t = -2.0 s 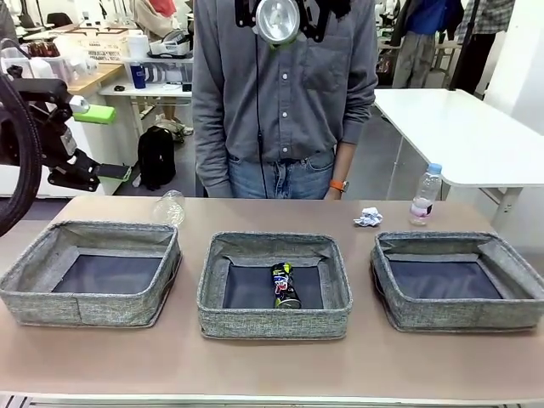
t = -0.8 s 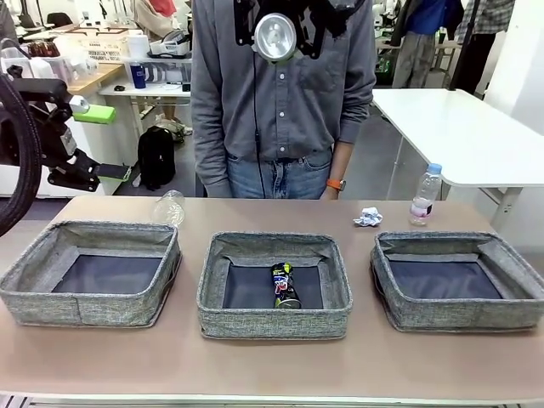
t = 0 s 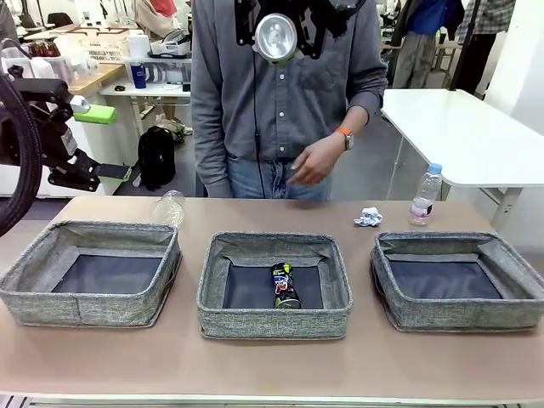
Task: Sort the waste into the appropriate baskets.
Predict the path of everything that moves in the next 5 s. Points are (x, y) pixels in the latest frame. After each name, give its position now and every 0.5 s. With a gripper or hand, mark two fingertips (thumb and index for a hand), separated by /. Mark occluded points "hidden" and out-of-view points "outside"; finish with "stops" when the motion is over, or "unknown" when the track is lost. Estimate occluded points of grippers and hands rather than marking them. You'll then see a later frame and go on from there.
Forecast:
red soda can: (276, 36) (276, 36) (276, 36) (268, 54) (261, 164) (266, 216) (265, 232) (256, 251) (245, 272) (238, 284) (238, 284)
crushed black Pepsi can: (285, 287) (285, 287) (285, 287) (285, 287) (285, 287) (285, 287) (285, 287) (288, 289) (293, 290) stops
hand on the right: (292, 167)/(288, 184) (264, 179)/(277, 207) (266, 181)/(281, 210) (267, 182)/(284, 212) (267, 182)/(284, 212) (268, 183)/(284, 212) outside outside outside outside (280, 173)/(283, 182)
robot's right gripper: (280, 77)/(277, 76) (280, 77)/(277, 76) (280, 77)/(277, 76) (272, 91)/(269, 90) (260, 180)/(257, 180) (263, 225)/(260, 225) (258, 241)/(256, 241) (273, 242)/(243, 236) (277, 242)/(243, 235) (281, 241)/(240, 233) (284, 210)/(242, 185)

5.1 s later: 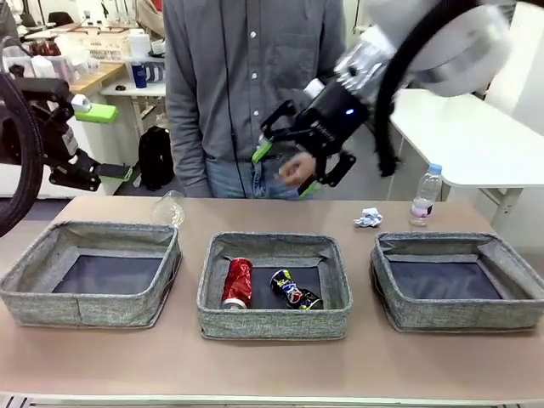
hand on the left: outside outside outside outside outside (216, 167)/(192, 177) (209, 169)/(179, 184) stops
robot's left gripper: (113, 117)/(128, 170) (113, 117)/(128, 170) (113, 117)/(129, 170) (113, 117)/(129, 170) (113, 117)/(129, 170) (113, 117)/(129, 170) (113, 117)/(129, 170) (123, 160)/(117, 193) (135, 196)/(100, 197) (137, 184)/(100, 192) (166, 175)/(130, 186)
robot's right gripper: (296, 194)/(255, 162) (354, 201)/(331, 154) stops

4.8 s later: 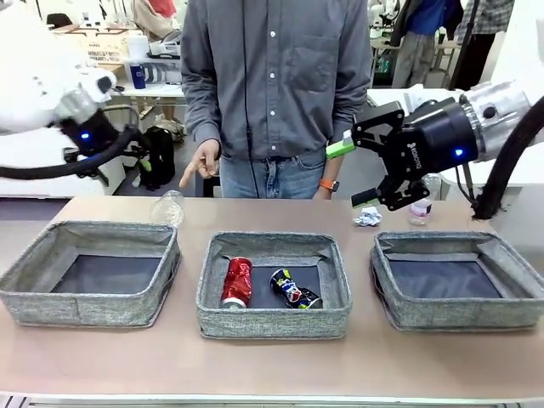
clear plastic cup: (168, 211) (168, 211) (167, 211) (165, 211) (163, 212) (161, 211) (157, 208) (145, 187) (132, 168) (126, 173) (139, 167)
hand on the left: (210, 170)/(180, 187) (210, 171)/(183, 185) (210, 171)/(184, 184) (211, 171)/(185, 184) (212, 172)/(186, 185) (212, 172)/(186, 186) (212, 171)/(186, 187) (214, 173)/(204, 185) (216, 175)/(223, 183) outside outside
robot's left gripper: (149, 171)/(110, 185) (181, 188)/(147, 195) (181, 201)/(148, 205) (181, 216)/(149, 218) (180, 222)/(148, 224) (175, 224)/(155, 226) (171, 224)/(157, 225) (160, 208)/(145, 210) (147, 161)/(128, 166) (147, 195)/(126, 198) (154, 181)/(133, 185)
robot's right gripper: (352, 202)/(329, 155) (352, 202)/(329, 155) (352, 202)/(329, 155) (352, 202)/(329, 155) (352, 202)/(329, 155) (352, 202)/(329, 155) (352, 202)/(329, 155) (352, 202)/(329, 155) (352, 201)/(329, 154) (352, 201)/(329, 154) (361, 195)/(338, 149)

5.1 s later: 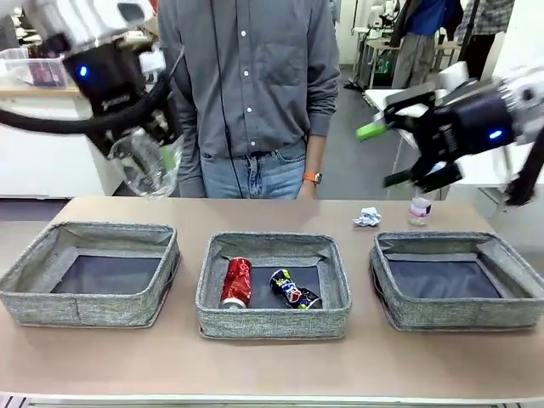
clear plastic cup: (148, 162) (226, 128) (254, 75) (279, 41) (284, 52) (281, 67) (284, 58) (284, 59) (284, 59) (284, 59) (302, 73)
hand on the right: outside outside outside outside outside outside outside (327, 196)/(336, 209) (359, 179)/(378, 194) (376, 179)/(410, 197) (379, 183)/(420, 202)
robot's left gripper: (168, 172)/(146, 178) (265, 136)/(234, 144) (278, 86)/(244, 92) (305, 50)/(272, 55) (311, 52)/(278, 58) (303, 83)/(272, 86) (306, 73)/(275, 77) stops
robot's right gripper: (377, 186)/(355, 139) (460, 171)/(444, 121) stops

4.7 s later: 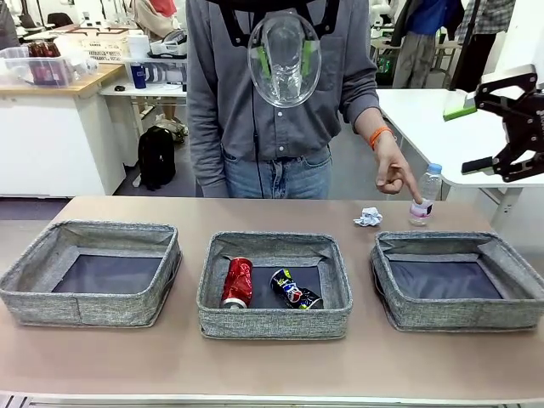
clear plastic cup: (284, 59) (314, 82) (355, 124) (436, 240) (436, 249) (436, 256) (434, 263) (434, 267) (434, 272) stops
robot's left gripper: (306, 74)/(275, 78) (306, 74)/(275, 78) (386, 127)/(356, 135) (456, 232)/(428, 238) (446, 248)/(423, 251) (465, 237)/(418, 245) (465, 237)/(419, 244) (470, 231)/(417, 239) (447, 181)/(387, 193) (325, 150)/(276, 172) (227, 131)/(194, 182)
robot's right gripper: (461, 168)/(444, 118) (461, 168)/(444, 118) (542, 178)/(527, 127) outside outside outside outside outside outside (477, 159)/(462, 109) (405, 152)/(393, 98)

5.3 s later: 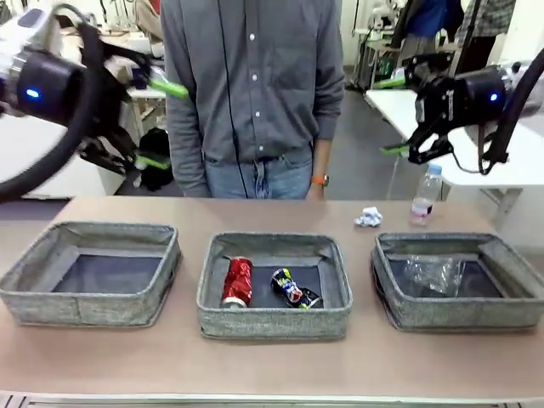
hand on the right: outside outside outside outside (329, 198)/(340, 202) (337, 190)/(354, 202) (339, 184)/(364, 203) (336, 181)/(363, 200) stops
robot's left gripper: (185, 92)/(170, 158) (145, 94)/(152, 164) (152, 87)/(156, 157) stops
robot's right gripper: (383, 147)/(376, 88) (382, 141)/(379, 81) (379, 144)/(375, 85) (379, 144)/(375, 85) (379, 144)/(375, 85) (379, 144)/(375, 85) (379, 144)/(375, 85) (380, 145)/(375, 86) (415, 206)/(380, 173) (440, 202)/(396, 182) (417, 184)/(377, 169)

